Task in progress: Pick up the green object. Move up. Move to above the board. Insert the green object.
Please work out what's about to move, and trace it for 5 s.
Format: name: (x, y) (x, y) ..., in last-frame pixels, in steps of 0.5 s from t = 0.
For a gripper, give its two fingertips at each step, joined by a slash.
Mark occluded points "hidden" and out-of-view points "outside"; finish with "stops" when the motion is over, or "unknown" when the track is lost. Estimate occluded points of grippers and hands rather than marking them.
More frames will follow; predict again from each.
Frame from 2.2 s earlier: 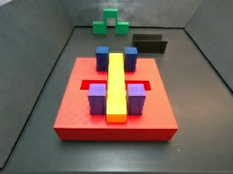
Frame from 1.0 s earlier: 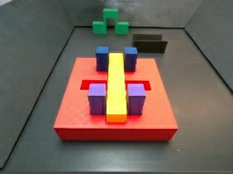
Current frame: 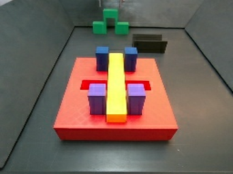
green arch-shaped block: (111, 23) (110, 23) (109, 23) (109, 23) (108, 23) (107, 22) (105, 22) (105, 22) (106, 19) (105, 10) hidden
gripper: (119, 7)/(101, 5) (117, 12)/(98, 10) (116, 14)/(98, 12) (116, 15)/(97, 13) (115, 17)/(97, 14) (110, 18)/(102, 17) (109, 18)/(101, 17) (109, 18)/(100, 17) (110, 17)/(102, 17) (110, 0)/outside outside

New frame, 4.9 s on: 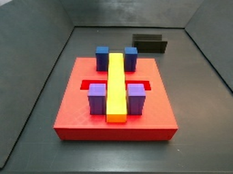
green arch-shaped block: hidden hidden hidden hidden hidden (117, 13) (114, 40) (116, 51) (120, 56) (116, 60) (114, 62)
gripper: outside outside outside outside outside (128, 4)/(104, 4) (125, 37)/(104, 38) (122, 50)/(102, 51) (130, 52)/(111, 52) (125, 58)/(106, 57) (125, 57)/(106, 56)

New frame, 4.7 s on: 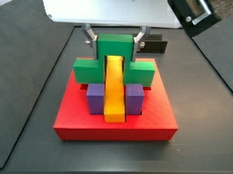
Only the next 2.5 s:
green arch-shaped block: (114, 62) (115, 62) (116, 64) (116, 68) (117, 68) (116, 75)
gripper: (124, 58)/(105, 57) (126, 56)/(108, 55) (124, 63)/(106, 63) (124, 65)/(106, 65) (126, 65)/(108, 65) (124, 74)/(107, 74)

